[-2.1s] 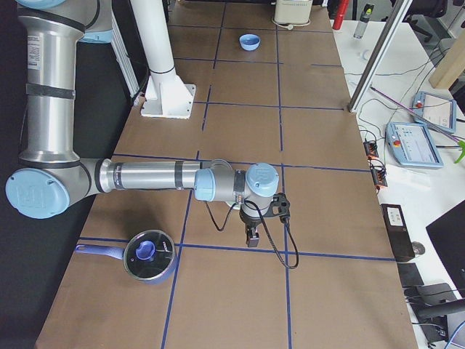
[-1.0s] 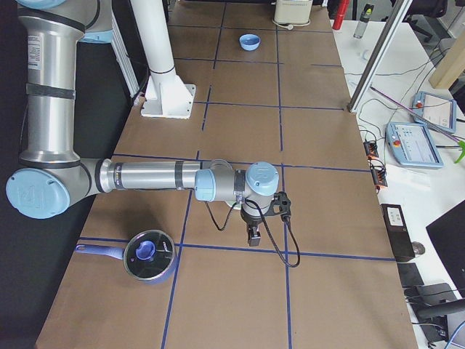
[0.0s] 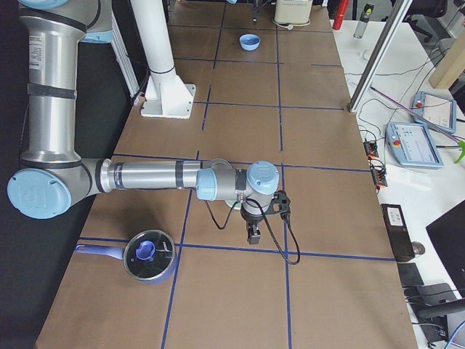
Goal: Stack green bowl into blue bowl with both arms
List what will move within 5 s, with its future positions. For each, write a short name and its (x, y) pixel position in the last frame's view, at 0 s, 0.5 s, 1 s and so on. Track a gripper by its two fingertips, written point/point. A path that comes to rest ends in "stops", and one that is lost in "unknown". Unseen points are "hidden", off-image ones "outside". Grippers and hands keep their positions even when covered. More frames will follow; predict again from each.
blue bowl: (249, 42) (249, 42) (249, 42) (251, 49) (255, 62) (258, 75) (250, 91) (247, 98) stops
robot's left gripper: (257, 22)/(255, 28) (252, 33)/(251, 39) (250, 39)/(250, 41) (249, 41)/(249, 41) (258, 47)/(258, 47) (255, 72)/(255, 72) (246, 89)/(246, 89) (245, 92)/(245, 93) (249, 80)/(250, 86) (264, 36)/(261, 44) outside/(259, 5)
robot's right gripper: (246, 215)/(250, 239) (246, 216)/(250, 240) (246, 216)/(250, 240) (246, 216)/(250, 240) (246, 216)/(250, 240) (246, 216)/(250, 240) (246, 216)/(249, 241) (246, 217)/(249, 241) (250, 212)/(254, 236) (255, 206)/(259, 230) (257, 187)/(262, 209)

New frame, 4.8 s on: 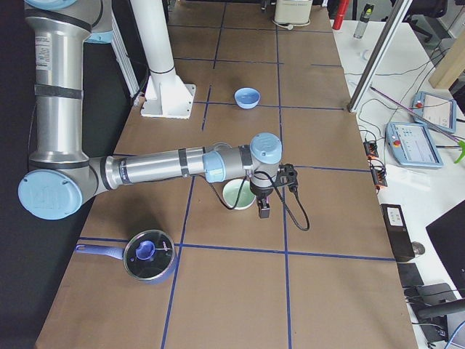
green bowl: (239, 194) (239, 194) (239, 194) (241, 187) (251, 158) (260, 130) (261, 110) (252, 100) (246, 93) stops
robot's left gripper: (267, 8)/(263, 15) outside stops
robot's right gripper: (257, 192)/(262, 215) (256, 185)/(259, 207) (248, 192)/(249, 212) (240, 202)/(241, 218) (242, 206)/(242, 208) (258, 160)/(258, 161) (256, 102)/(256, 103) (246, 98)/(246, 99) (243, 102)/(243, 103) (248, 98)/(246, 106) (268, 104)/(267, 118)

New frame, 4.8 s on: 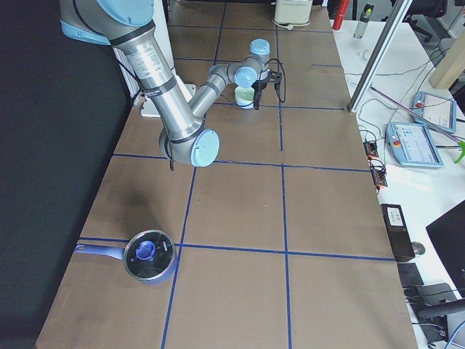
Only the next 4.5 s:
robot's right gripper: (260, 97)/(257, 110) (281, 133)/(285, 149) (271, 193)/(279, 214) (242, 228)/(246, 253) (236, 229)/(240, 254) (237, 227)/(240, 253) stops

